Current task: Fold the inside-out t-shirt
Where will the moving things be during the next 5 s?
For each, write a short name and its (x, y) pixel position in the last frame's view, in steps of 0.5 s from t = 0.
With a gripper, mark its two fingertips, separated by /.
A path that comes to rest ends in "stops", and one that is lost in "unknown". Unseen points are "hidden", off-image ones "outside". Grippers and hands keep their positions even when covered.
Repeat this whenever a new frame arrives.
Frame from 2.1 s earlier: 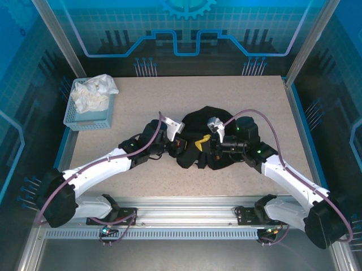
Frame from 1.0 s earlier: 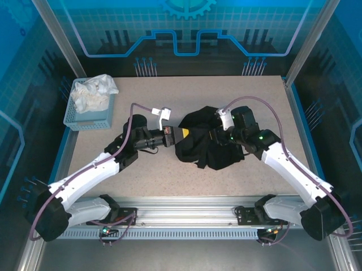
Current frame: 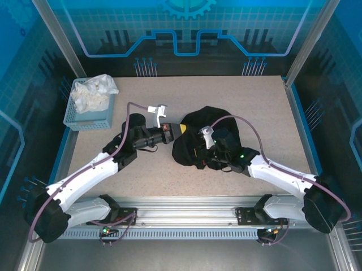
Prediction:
robot's left gripper: (185, 127)/(185, 127) (168, 123)/(168, 123) (161, 136)/(168, 136) (177, 153)/(183, 155) (181, 145)/(186, 145) (186, 138)/(190, 137) (190, 136)/(190, 136) (189, 138)/(189, 138) (190, 130)/(190, 130) (190, 130)/(190, 130) (179, 126)/(180, 125)
robot's right gripper: (196, 149)/(196, 149) (192, 145)/(192, 145) (191, 146)/(191, 146) (191, 144)/(191, 143) (193, 142)/(193, 142) (193, 142)/(193, 142) (195, 145)/(195, 145) (198, 129)/(200, 126) (203, 146)/(208, 139) (188, 151)/(194, 144) (192, 141)/(192, 141)

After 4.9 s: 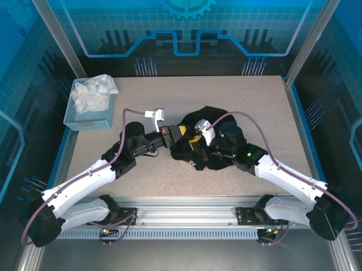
robot's left gripper: (184, 128)/(185, 128) (167, 130)/(173, 131) (163, 143)/(171, 145) (169, 149)/(175, 149) (177, 145)/(177, 145) (172, 137)/(172, 137) (172, 139)/(172, 139) (171, 138)/(171, 138) (171, 138)/(171, 138) (165, 136)/(166, 135) (160, 145)/(167, 145)
robot's right gripper: (190, 142)/(190, 142) (194, 143)/(194, 143) (195, 141)/(195, 141) (196, 141)/(196, 140) (197, 142)/(197, 141) (202, 144)/(203, 143) (204, 152)/(206, 149) (196, 169)/(200, 163) (184, 168)/(191, 158) (181, 152)/(181, 151) (183, 144)/(183, 144)

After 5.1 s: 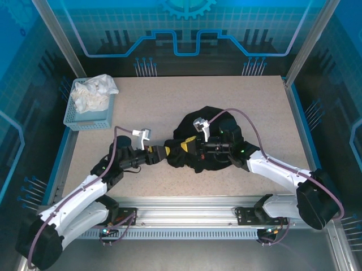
robot's left gripper: (163, 149)/(169, 149) (170, 152)/(174, 153) (172, 153)/(176, 154) (177, 148)/(177, 148) (179, 154)/(179, 154) (202, 177)/(202, 177) (185, 166)/(192, 169) (170, 178)/(180, 179) (183, 172)/(183, 172) (183, 138)/(183, 138) (178, 148)/(178, 148)
robot's right gripper: (182, 144)/(182, 144) (183, 144)/(183, 144) (183, 144)/(183, 143) (188, 143)/(188, 142) (193, 141)/(195, 140) (216, 136)/(222, 133) (205, 156)/(212, 153) (197, 176)/(204, 173) (198, 162)/(198, 162) (203, 126)/(203, 125) (198, 155)/(201, 154)

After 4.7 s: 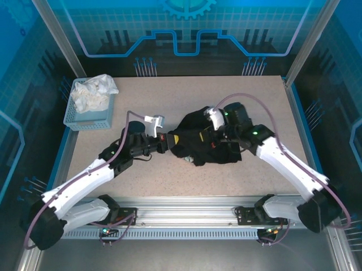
black floral t-shirt: (205, 138) (204, 142) (203, 142) (201, 145) (200, 146) (203, 136) (186, 98) (190, 114) (193, 126) (193, 128) (191, 135)
robot's left gripper: (177, 138)/(178, 138) (179, 147)/(179, 147) (176, 149)/(176, 149) (153, 167)/(163, 166) (163, 138)/(178, 137) (177, 126)/(178, 126) (165, 119)/(171, 121) (160, 145)/(173, 145) (169, 137)/(182, 138) (156, 136)/(170, 136) (152, 147)/(164, 147)
robot's right gripper: (201, 134)/(201, 134) (194, 158)/(199, 153) (186, 162)/(191, 153) (194, 140)/(204, 134) (207, 124)/(219, 123) (208, 101)/(208, 101) (220, 101)/(227, 99) (207, 140)/(218, 139) (203, 134)/(209, 133) (191, 142)/(192, 142) (185, 154)/(190, 151)

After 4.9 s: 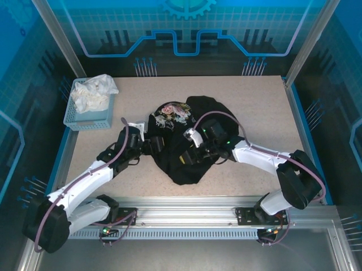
robot's left gripper: (148, 142)/(161, 141) (146, 151)/(160, 149) (154, 154)/(166, 155) (170, 154)/(179, 159) (182, 147)/(182, 147) (174, 125)/(174, 125) (175, 147)/(175, 148) (177, 169)/(177, 169) (175, 176)/(175, 176) (180, 159)/(187, 164) (188, 147)/(198, 154)
robot's right gripper: (181, 158)/(185, 154) (173, 178)/(180, 170) (188, 151)/(188, 151) (201, 146)/(202, 146) (209, 141)/(210, 141) (219, 119)/(219, 119) (223, 154)/(227, 153) (203, 155)/(214, 151) (203, 149)/(203, 149) (203, 133)/(203, 132) (203, 134)/(203, 134)

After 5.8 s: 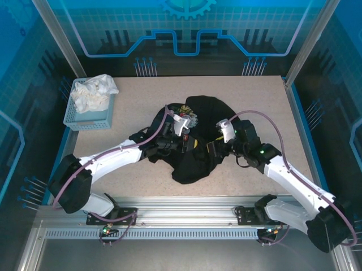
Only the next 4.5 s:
robot's left gripper: (196, 143)/(196, 143) (193, 146)/(193, 146) (185, 143)/(186, 143) (165, 136)/(174, 137) (178, 149)/(185, 150) (185, 151)/(192, 151) (186, 143)/(186, 143) (178, 143)/(179, 143) (179, 146)/(179, 146) (170, 142)/(170, 142)
robot's right gripper: (209, 145)/(216, 141) (206, 154)/(216, 148) (201, 147)/(201, 147) (192, 149)/(193, 149) (194, 146)/(194, 146) (195, 144)/(196, 144) (199, 145)/(199, 145) (196, 149)/(201, 144) (189, 146)/(196, 138) (188, 140)/(188, 139)

